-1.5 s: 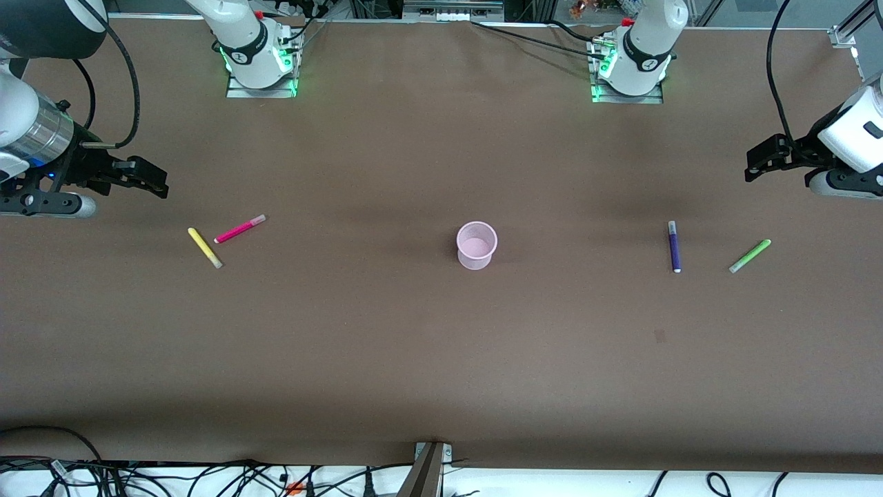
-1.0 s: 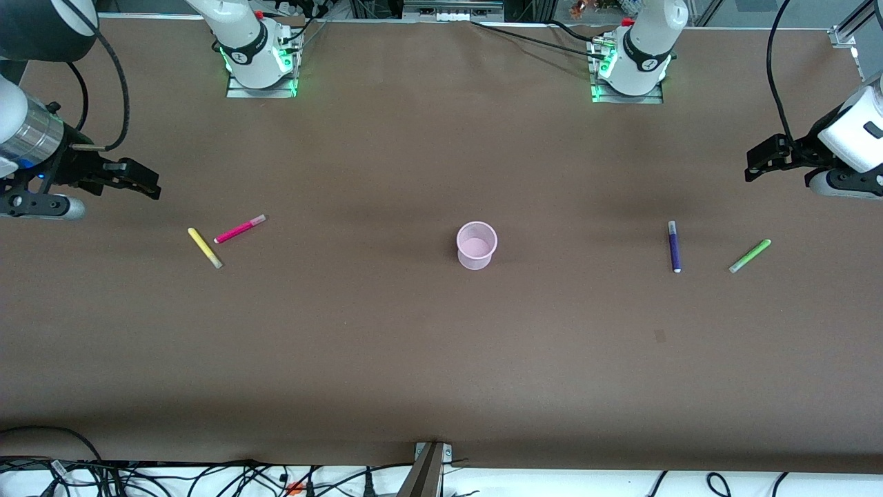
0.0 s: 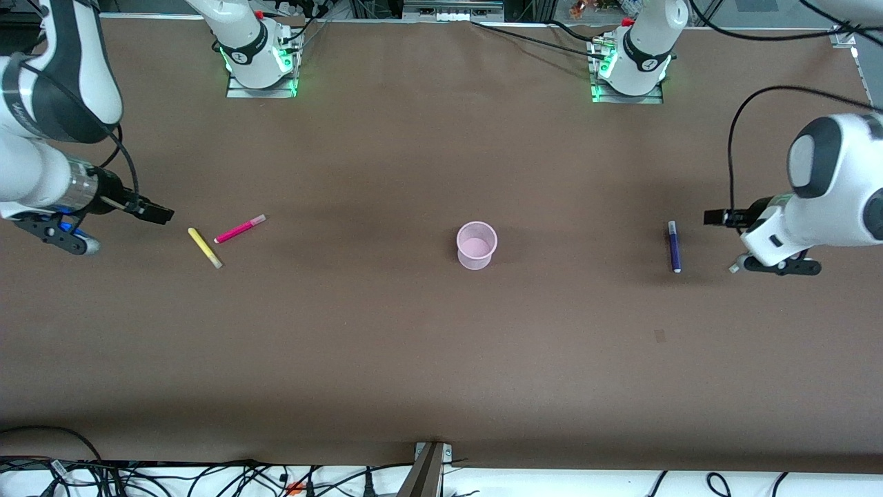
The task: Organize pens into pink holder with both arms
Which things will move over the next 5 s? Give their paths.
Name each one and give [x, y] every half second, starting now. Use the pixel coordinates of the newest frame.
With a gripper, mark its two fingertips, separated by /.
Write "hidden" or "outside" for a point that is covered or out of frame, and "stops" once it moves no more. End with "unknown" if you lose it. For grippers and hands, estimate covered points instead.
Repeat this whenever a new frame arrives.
pink pen: [240, 229] [240, 229] [240, 229] [240, 229] [240, 229] [241, 229] [243, 231] [238, 226] [228, 216] [223, 211] [230, 220]
purple pen: [673, 247] [673, 247] [673, 247] [674, 247] [676, 247] [669, 248] [650, 251] [599, 249] [533, 243] [481, 240] [469, 245]
robot's left gripper: [708, 220]/[751, 223] [683, 244]/[722, 251] [663, 255]/[699, 262] [659, 256]/[694, 264] [668, 259]/[679, 262] [668, 262]/[674, 263] [650, 262]/[657, 266] [583, 258]/[587, 263] [500, 227]/[502, 234] [469, 234]/[469, 242] [468, 227]/[466, 254]
robot's right gripper: [132, 195]/[170, 215] [159, 206]/[189, 226] [161, 207]/[190, 228] [178, 211]/[205, 232] [203, 219]/[227, 238] [211, 230]/[234, 248] [218, 238]/[236, 253] [225, 244]/[230, 248] [212, 230]/[217, 235] [202, 228]/[207, 234] [202, 238]/[207, 244]

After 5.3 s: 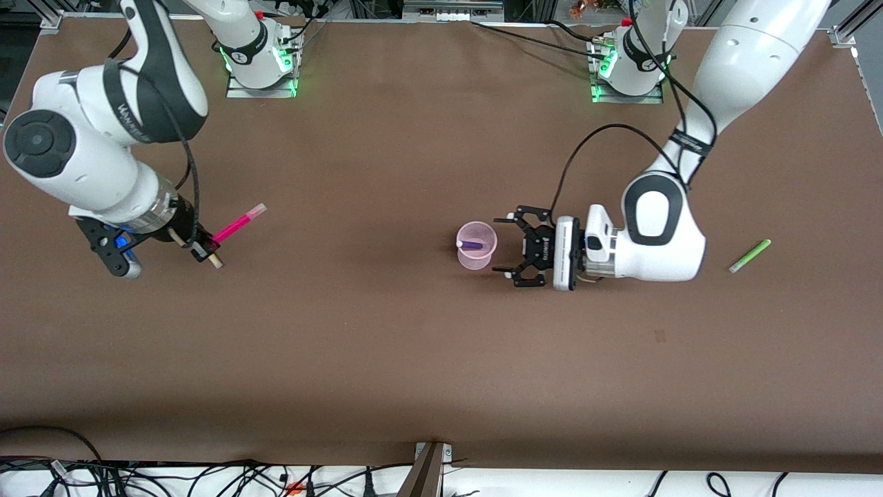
pink pen: [237, 225] [291, 233] [357, 237] [423, 242] [465, 245] [464, 247] [463, 249] [464, 249] stops
robot's left gripper: [496, 224]/[494, 268] [584, 211]/[584, 251] [660, 202]/[676, 238] [697, 203]/[742, 226] [762, 198]/[824, 209] [767, 195]/[826, 198] [751, 184]/[810, 188] [750, 179]/[808, 182] stops
robot's right gripper: [210, 241]/[214, 248] [262, 248]/[266, 255] [358, 247]/[361, 255] [401, 247]/[405, 255] [420, 264]/[424, 270] [437, 275]/[442, 280] [443, 267]/[449, 272] [445, 257]/[451, 261] [449, 255]/[455, 259] [452, 252]/[459, 256] [446, 247]/[461, 256]

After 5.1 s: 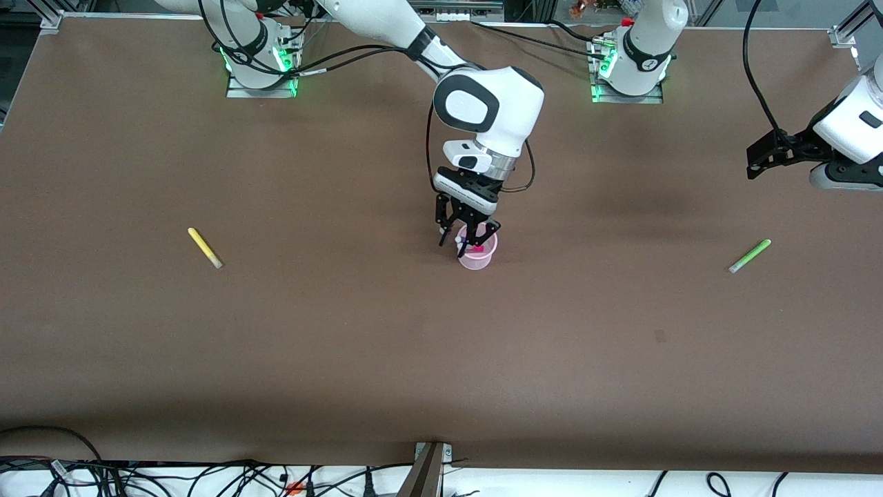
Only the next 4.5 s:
robot's right gripper: [442, 246]/[459, 256] [364, 229]/[397, 247] [184, 238]/[230, 249] [97, 246]/[150, 249] [104, 241]/[153, 242] [67, 218]/[117, 222] [53, 223]/[105, 229] [45, 213]/[98, 220] stops

